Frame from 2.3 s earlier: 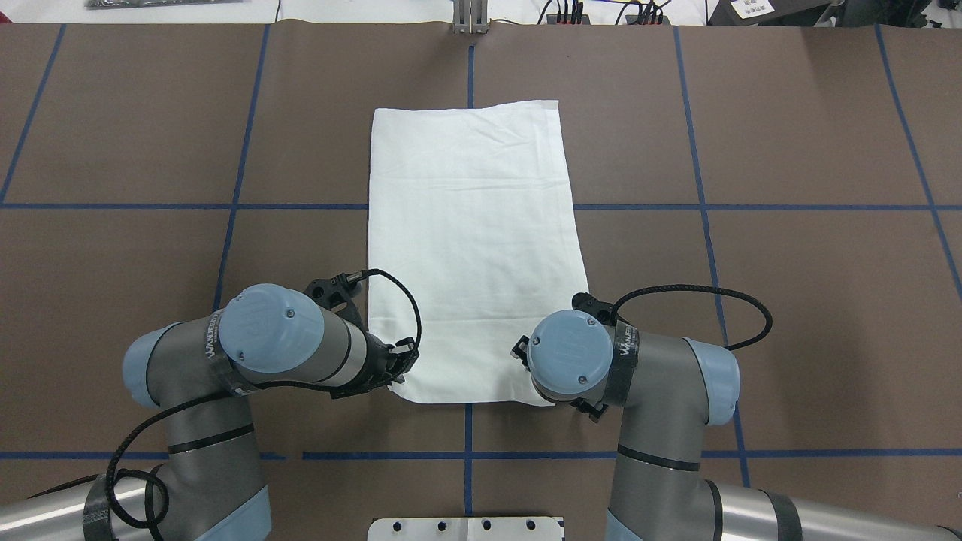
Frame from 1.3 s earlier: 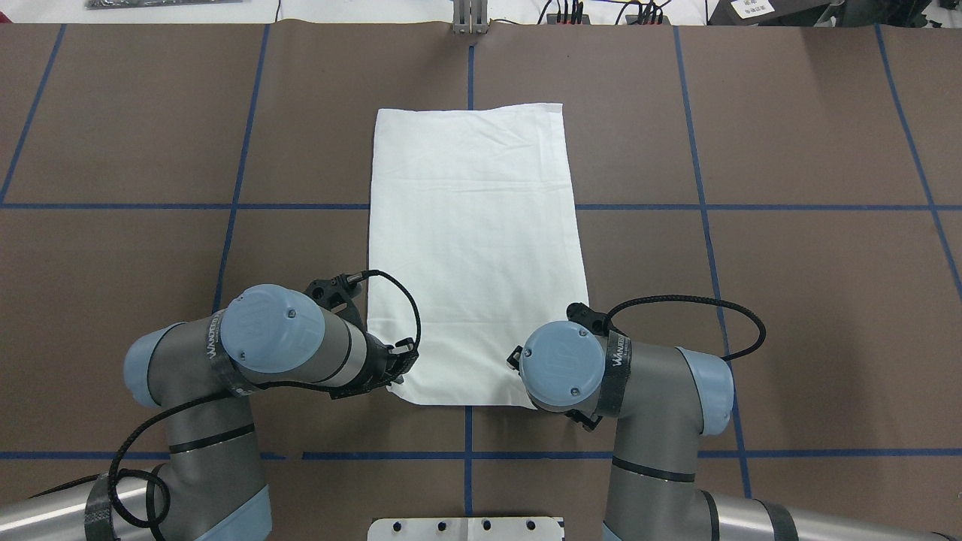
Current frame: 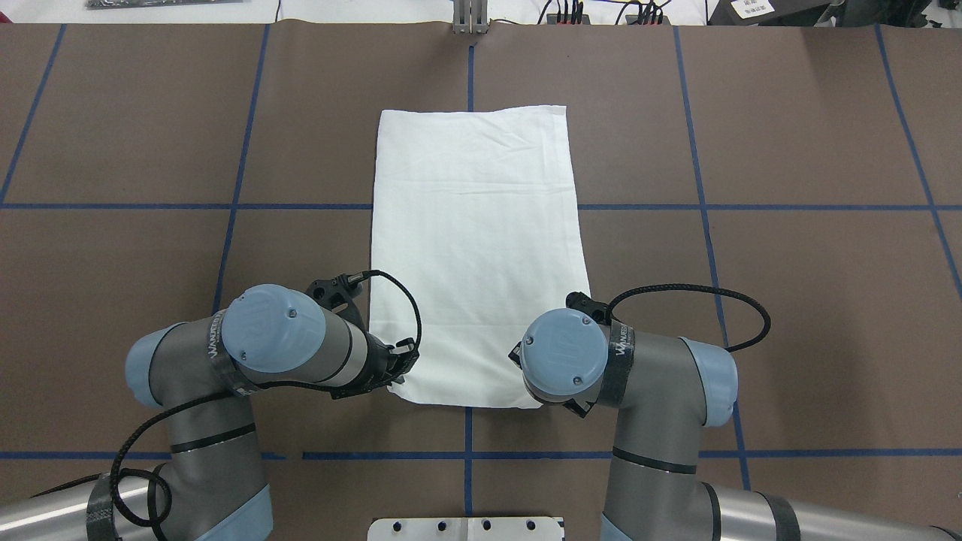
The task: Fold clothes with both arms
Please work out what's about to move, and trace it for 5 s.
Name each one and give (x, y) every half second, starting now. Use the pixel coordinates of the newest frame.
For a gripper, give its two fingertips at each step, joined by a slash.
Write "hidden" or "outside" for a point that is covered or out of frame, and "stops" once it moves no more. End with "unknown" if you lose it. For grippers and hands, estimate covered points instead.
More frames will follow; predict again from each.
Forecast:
white cloth: (478, 260) (474, 284) (471, 308) (465, 340) (457, 354) (456, 328) (457, 308) (456, 296) (453, 290) (451, 283) (449, 280)
robot's left gripper: (396, 378)/(399, 377) (404, 377)/(408, 375) (405, 393)/(409, 391) (407, 476)/(412, 474) (382, 476)/(386, 474) (375, 406)/(379, 404) (373, 322)/(377, 320) (365, 266)/(369, 264) (366, 242)/(369, 240) (365, 225)/(368, 223) (368, 221)/(371, 219)
robot's right gripper: (545, 384)/(550, 388) (542, 381)/(544, 382) (547, 395)/(550, 397) (538, 450)/(541, 452) (539, 436)/(542, 438) (541, 379)/(544, 381) (526, 308)/(529, 310) (508, 248)/(511, 249) (504, 226)/(507, 227) (496, 219)/(498, 221) (497, 220)/(501, 223)

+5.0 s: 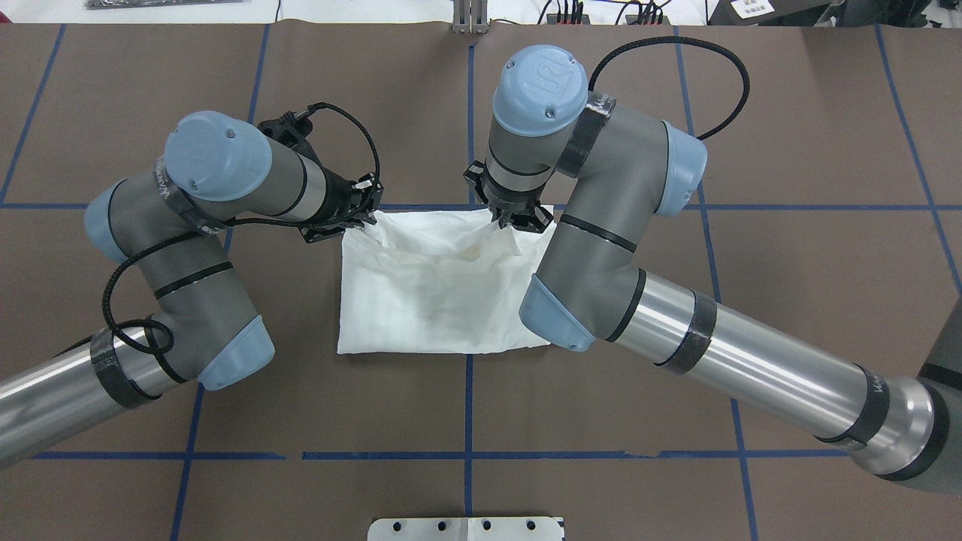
robot's left gripper: (368, 221)/(371, 219) (331, 200)/(358, 179) (279, 171)/(326, 139) (251, 150)/(301, 123) (234, 148)/(286, 123) (230, 145)/(281, 120) (223, 138)/(275, 113) (143, 99)/(201, 92) (11, 49)/(73, 59) outside/(25, 95) outside
robot's right gripper: (498, 220)/(501, 223) (489, 199)/(513, 217) (479, 182)/(529, 214) (451, 242)/(507, 254) (445, 264)/(500, 260) (436, 199)/(488, 194) (451, 159)/(503, 153) (578, 111)/(632, 101) (782, 97)/(837, 83) (880, 129)/(939, 113) (937, 145)/outside

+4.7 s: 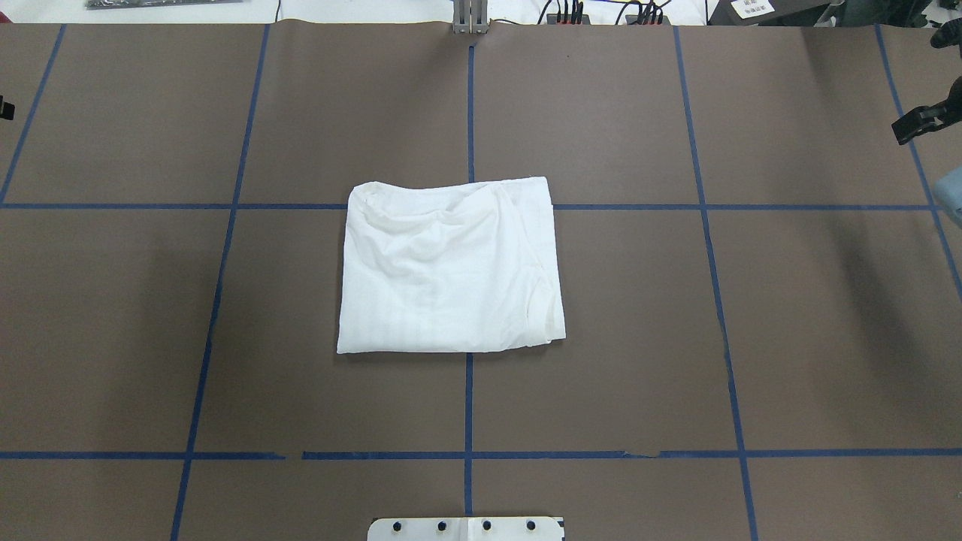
robot's left gripper: outside/(9, 112) outside outside outside outside outside outside outside stops
robot's right gripper: (903, 138)/outside (960, 145)/outside outside outside outside outside stops

